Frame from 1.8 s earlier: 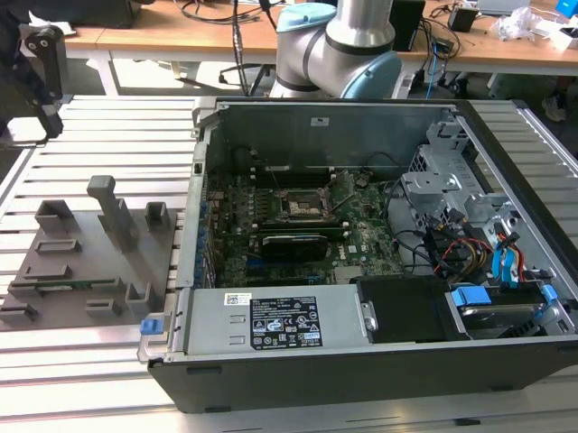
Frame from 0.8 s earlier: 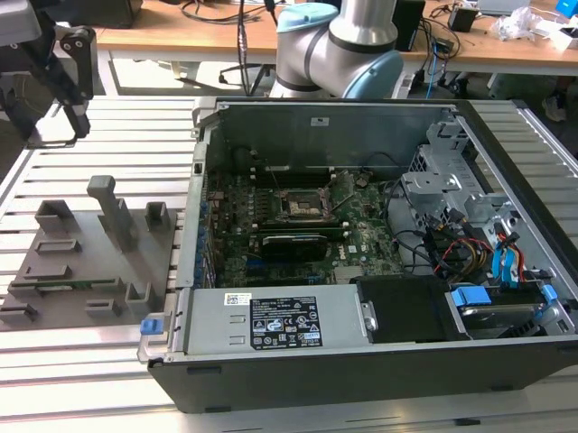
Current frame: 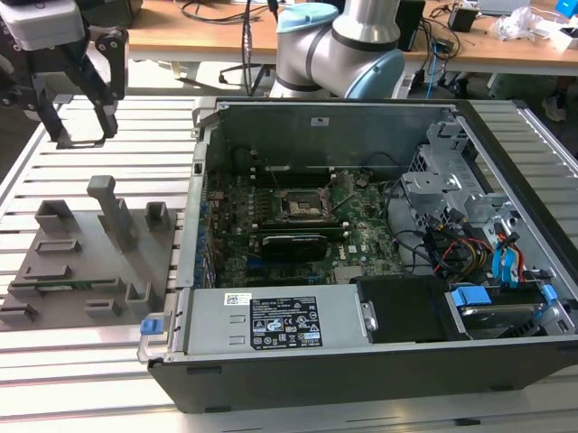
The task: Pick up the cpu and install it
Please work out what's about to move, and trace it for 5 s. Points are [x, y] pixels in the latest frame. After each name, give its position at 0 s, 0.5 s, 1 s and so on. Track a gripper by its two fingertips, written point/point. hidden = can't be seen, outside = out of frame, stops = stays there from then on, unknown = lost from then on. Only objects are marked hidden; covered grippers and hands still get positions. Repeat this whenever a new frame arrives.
square silver CPU: [79, 133] [94, 133] [109, 133] [124, 133] [141, 133] [158, 133] [175, 133] [192, 133] [208, 134] [224, 135] [239, 137]
gripper: [116, 140]/[72, 143] [128, 140]/[85, 143] [142, 140]/[100, 143] [157, 140]/[115, 142] [176, 139]/[135, 142] [191, 139]/[150, 142] [204, 139]/[164, 142] [221, 139]/[181, 142] [237, 141]/[198, 144] [249, 142]/[210, 145] [260, 143]/[222, 145]

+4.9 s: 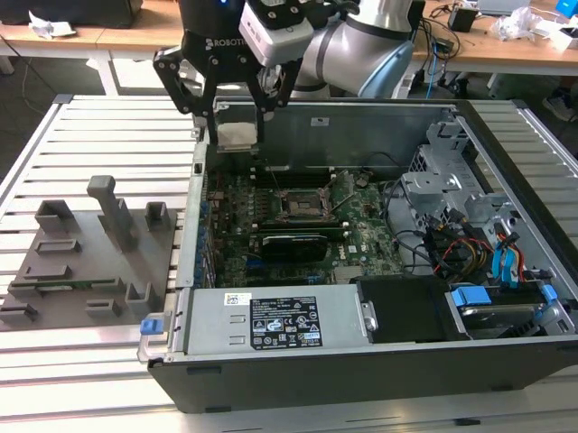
square silver CPU: [237, 136] [247, 138] [258, 139] [268, 140] [277, 142] [282, 142] [290, 144] [297, 146] [302, 147] [306, 149] [310, 151]
gripper: [257, 142]/[219, 145] [268, 143]/[231, 146] [279, 145]/[242, 147] [289, 146]/[254, 149] [295, 147]/[260, 149] [301, 148]/[267, 150] [306, 148]/[273, 151] [312, 149]/[279, 152] [317, 150]/[285, 153] [320, 152]/[288, 155] [325, 155]/[295, 157]

